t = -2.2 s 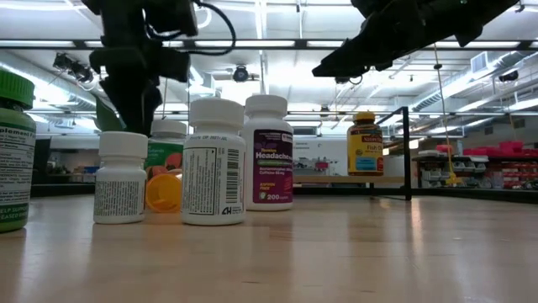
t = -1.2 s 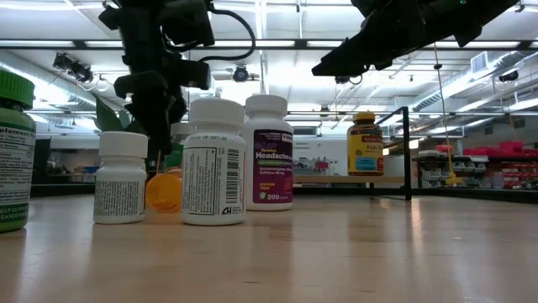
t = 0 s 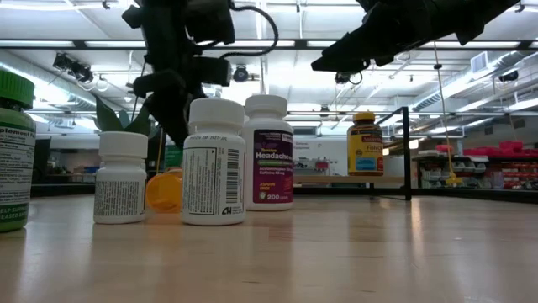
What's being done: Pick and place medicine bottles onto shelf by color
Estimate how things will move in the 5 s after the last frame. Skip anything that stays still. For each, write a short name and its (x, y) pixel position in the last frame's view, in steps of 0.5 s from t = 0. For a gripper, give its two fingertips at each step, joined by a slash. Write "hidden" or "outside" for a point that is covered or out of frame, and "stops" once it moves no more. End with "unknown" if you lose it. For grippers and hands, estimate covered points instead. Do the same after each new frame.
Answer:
green-label bottle with white cap: (186, 162) (187, 157) (213, 108) (252, 110) hidden hidden hidden hidden hidden hidden hidden
robot's left gripper: (201, 151)/(188, 154) (199, 153)/(189, 155) (222, 104)/(219, 100) (256, 100)/(259, 99) (260, 129)/(263, 130) (243, 140)/(245, 141) (243, 139)/(245, 141) (243, 137)/(243, 142) (246, 133)/(244, 141) (255, 113)/(253, 119) (256, 88)/(252, 72)
robot's right gripper: (322, 57)/(311, 69) (322, 59)/(312, 70) (323, 60)/(312, 71) (322, 57)/(311, 68) (327, 67)/(315, 77) (323, 68)/(313, 77) (323, 66)/(312, 75) (323, 64)/(312, 75) (323, 64)/(312, 75) (323, 65)/(312, 75) (330, 65)/(321, 73)

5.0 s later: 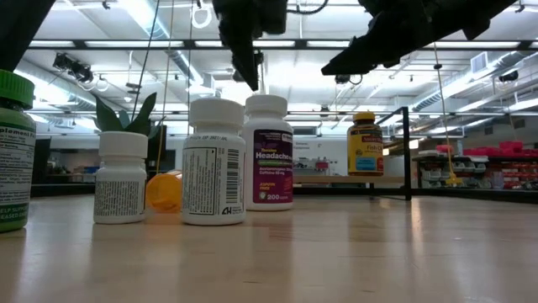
purple-label headache medicine bottle: (266, 153) (266, 153) (266, 153) (266, 153) (266, 153) (265, 153) (264, 154) (259, 151) (256, 138) (258, 120) (256, 109)
robot's left gripper: (256, 88)/(252, 72) (249, 78)/(252, 60) (242, 70)/(254, 48) (229, 129)/(245, 114) (250, 128)/(271, 112) (262, 137)/(285, 121) (265, 138)/(283, 125) (268, 131)/(280, 121) (267, 122)/(275, 112) (266, 86)/(269, 73) (268, 92)/(269, 83)
robot's right gripper: (330, 65)/(321, 73) (335, 67)/(327, 75) (338, 46)/(327, 57) (339, 40)/(328, 50) (358, 36)/(346, 48) (360, 42)/(347, 54) (356, 31)/(344, 47) (359, 40)/(347, 58) (362, 40)/(352, 59) (370, 38)/(359, 59) (373, 34)/(362, 55)

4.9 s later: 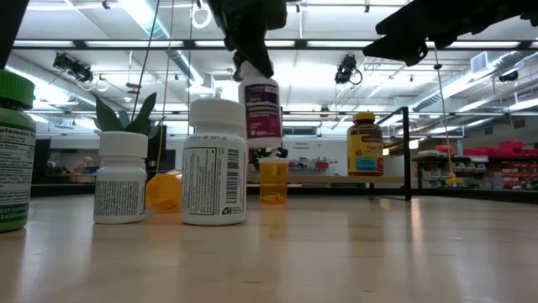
purple-label headache medicine bottle: (259, 105) (247, 120) (240, 131) (236, 140) stops
robot's left gripper: (270, 88)/(271, 77) (254, 107)/(253, 102) (252, 120)/(252, 116) (247, 130)/(246, 127) (247, 127)/(244, 130) (247, 123)/(242, 131) (250, 116)/(244, 128) (261, 96)/(258, 105) (259, 57)/(252, 54) (224, 47)/(211, 37) (185, 55)/(172, 48)
robot's right gripper: (373, 34)/(362, 55) (372, 35)/(362, 56) (373, 35)/(362, 57) (372, 37)/(362, 59) (372, 37)/(362, 59) (372, 37)/(362, 59) (372, 37)/(362, 59) (372, 38)/(362, 59) (370, 36)/(360, 55) (370, 34)/(360, 54) (358, 19)/(346, 43)

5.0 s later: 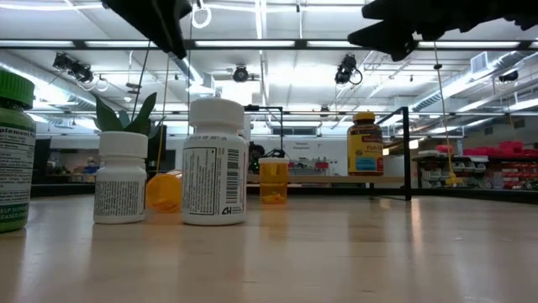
orange pill vial with white cap: (273, 181) (273, 181) (273, 181) (273, 181) (273, 181) (273, 181) (273, 181) (273, 181) (273, 181) (272, 168) (271, 147)
robot's left gripper: (185, 55)/(172, 48) (169, 65)/(155, 63) (186, 58)/(180, 56) (171, 69)/(165, 68) (161, 54)/(158, 51) (160, 57)/(156, 54) (160, 57)/(156, 55) (160, 58)/(156, 56) (159, 63)/(155, 61) stops
robot's right gripper: (358, 19)/(346, 43) (289, 52)/(292, 71) (248, 72)/(260, 88) (246, 96)/(259, 107) (226, 79)/(237, 87) (226, 63)/(235, 72) (245, 113)/(254, 118) (251, 148)/(260, 150) (258, 168)/(265, 167) (263, 172)/(269, 171) (268, 148)/(272, 150)

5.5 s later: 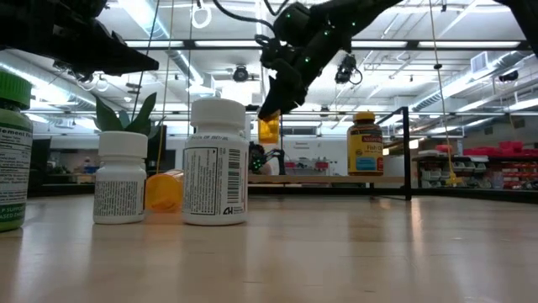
orange pill vial with white cap: (269, 125) (269, 142) (266, 154) (260, 159) stops
robot's left gripper: (158, 64)/(155, 63) (159, 63)/(156, 61) (163, 65)/(161, 64) (165, 67)/(163, 66) (164, 68)/(163, 67) (164, 68)/(163, 67) (164, 68)/(162, 67) (160, 57)/(159, 56) stops
robot's right gripper: (259, 116)/(264, 120) (261, 123)/(267, 127) (256, 143)/(262, 145) (252, 149)/(256, 151) (252, 153)/(256, 155) (249, 152)/(254, 154) (249, 136)/(256, 139) (251, 79)/(258, 85) (220, 35)/(227, 49) (207, 56)/(215, 68) (213, 125)/(224, 132)

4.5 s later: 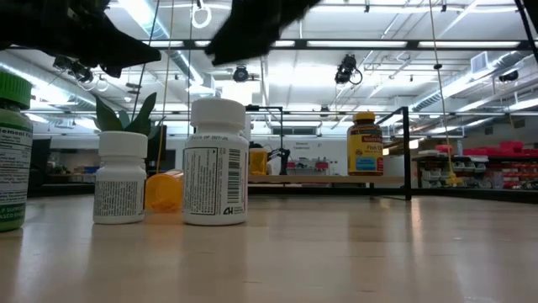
pink medicine bottle: hidden hidden hidden hidden (241, 145) (254, 141) (250, 151) (254, 155) stops
robot's right gripper: (207, 56)/(215, 68) (213, 125)/(224, 132) (214, 153)/(224, 154) (220, 159)/(227, 160) (237, 114)/(244, 117) (249, 121)/(255, 123) (246, 135)/(253, 137) (250, 140)/(257, 141) (249, 139)/(256, 141) (249, 135)/(257, 137) (236, 90)/(241, 98)

